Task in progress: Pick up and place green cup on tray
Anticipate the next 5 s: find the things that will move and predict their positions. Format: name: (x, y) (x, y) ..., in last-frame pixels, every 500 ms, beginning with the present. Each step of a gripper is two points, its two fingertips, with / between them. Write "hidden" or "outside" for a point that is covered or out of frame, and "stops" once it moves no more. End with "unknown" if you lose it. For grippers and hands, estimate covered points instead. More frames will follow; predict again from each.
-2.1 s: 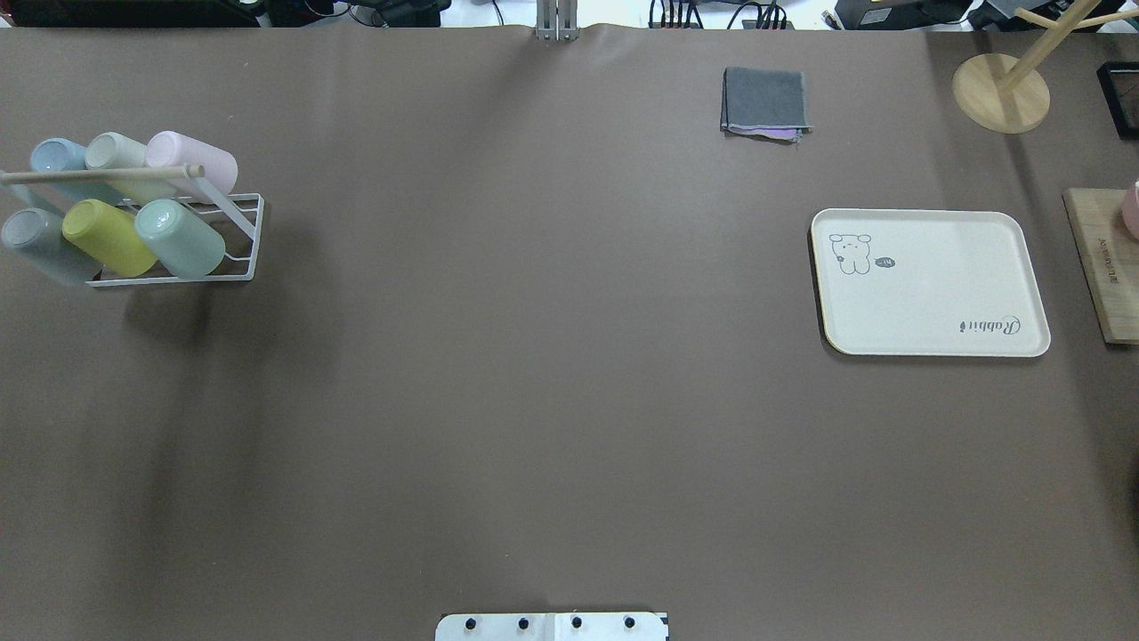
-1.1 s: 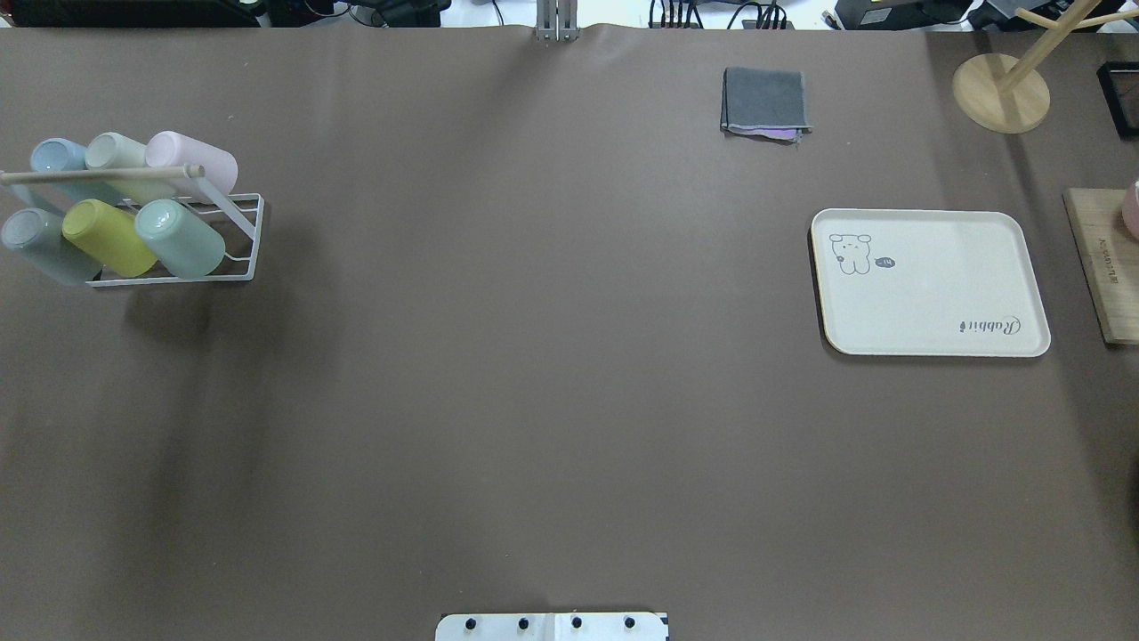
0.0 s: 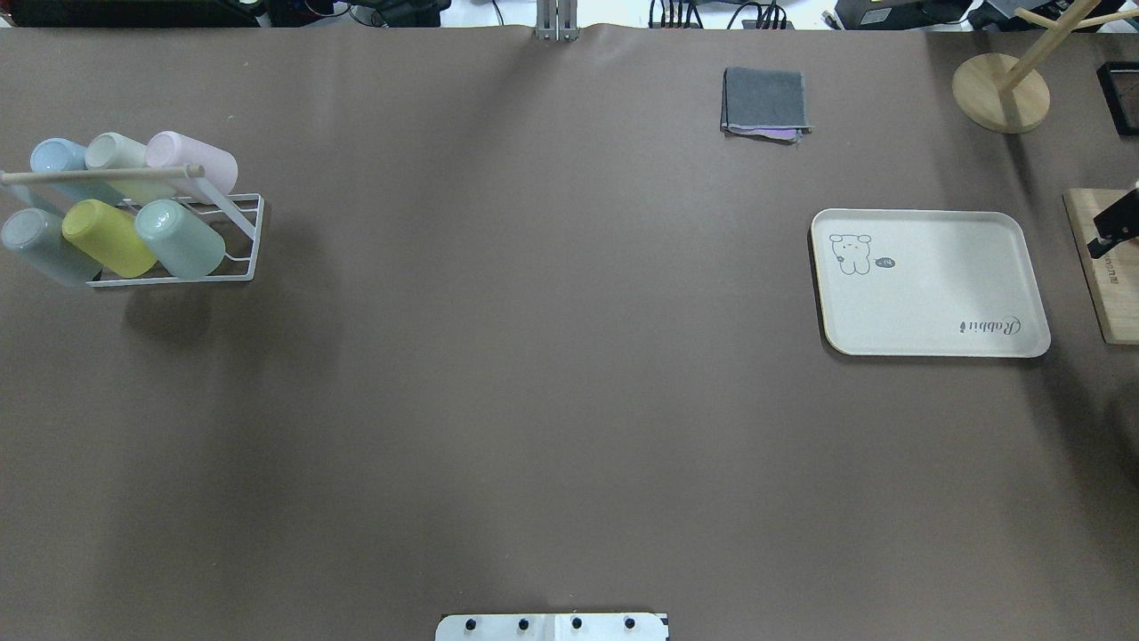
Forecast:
white rabbit tray: (929, 283) (929, 283) (929, 283) (929, 283) (929, 283) (929, 283) (932, 283) (936, 283) (935, 277) (934, 270) (931, 258)
robot's left gripper: outside outside/(27, 285) (117, 217)/(102, 298) (211, 267)/(161, 317) (205, 270)/(144, 306) (209, 273)/(141, 301) (215, 270)/(147, 295) (196, 246)/(127, 273) (202, 233)/(135, 260) (213, 222)/(148, 249) (208, 221)/(142, 248)
robot's right gripper: (1095, 256)/outside (1053, 266)/(1117, 267) (1034, 269)/(1098, 270) (1019, 276)/(1074, 276) (1021, 286)/(1060, 285) (1023, 290)/(1055, 290) (1025, 292)/(1050, 292) (1034, 292)/(1040, 292) (1033, 290)/(1038, 290) (1041, 280)/(1045, 280) (1045, 267)/(1048, 267)

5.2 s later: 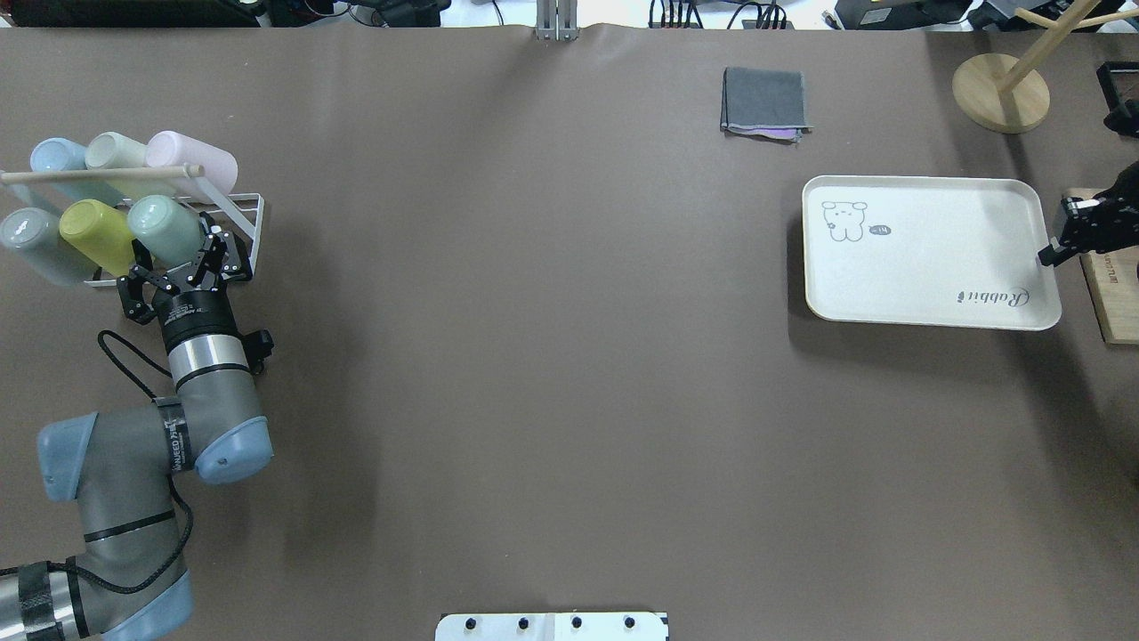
green cup: (171, 233) (167, 229) (146, 212) (152, 188) (195, 162) (237, 136) (345, 167) (459, 223) (504, 288) (515, 311) (507, 296)
white rabbit tray: (929, 253) (908, 232) (824, 213) (715, 229) (610, 277) (506, 325) (482, 349) stops
robot's left gripper: (205, 221)/(141, 247) (197, 220)/(149, 240) (179, 203)/(127, 222) (159, 170)/(103, 189) (158, 132)/(117, 158) (230, 96)/(227, 142) (344, 139)/(366, 190) (449, 197)/(474, 245) (503, 271)/(525, 317) (509, 297)/(530, 339) (493, 280)/(517, 316)
robot's right gripper: (1042, 262)/(1045, 263) (1026, 246)/(1028, 247) (932, 221)/(935, 222) (837, 217)/(840, 218) (717, 278)/(720, 278) (613, 338)/(616, 339) (594, 359)/(598, 360) (584, 352)/(623, 358) (609, 320)/(669, 329) (656, 301)/(715, 307) (724, 272)/(783, 267)

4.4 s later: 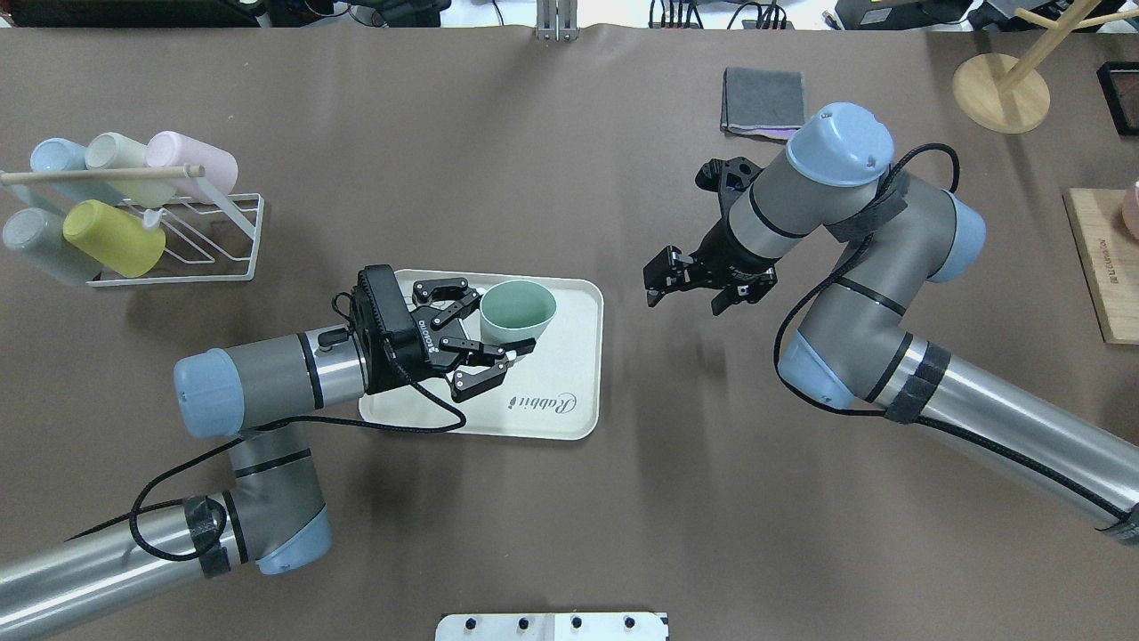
green cup: (516, 313) (509, 298) (505, 291) (512, 305) (519, 318) stops
robot's left gripper: (510, 297)/(531, 340) (493, 283)/(518, 320) (496, 278)/(522, 312) (504, 294)/(529, 329) (510, 306)/(535, 341) (511, 306)/(537, 342) (505, 302)/(537, 346) (514, 252)/(555, 302) (421, 132)/(475, 174) (159, 26)/(230, 52) outside
robot's right gripper: (650, 303)/(709, 311) (709, 277)/(767, 273) (825, 268)/(885, 263) (948, 285)/(1011, 280) (1080, 284)/outside outside outside outside stops

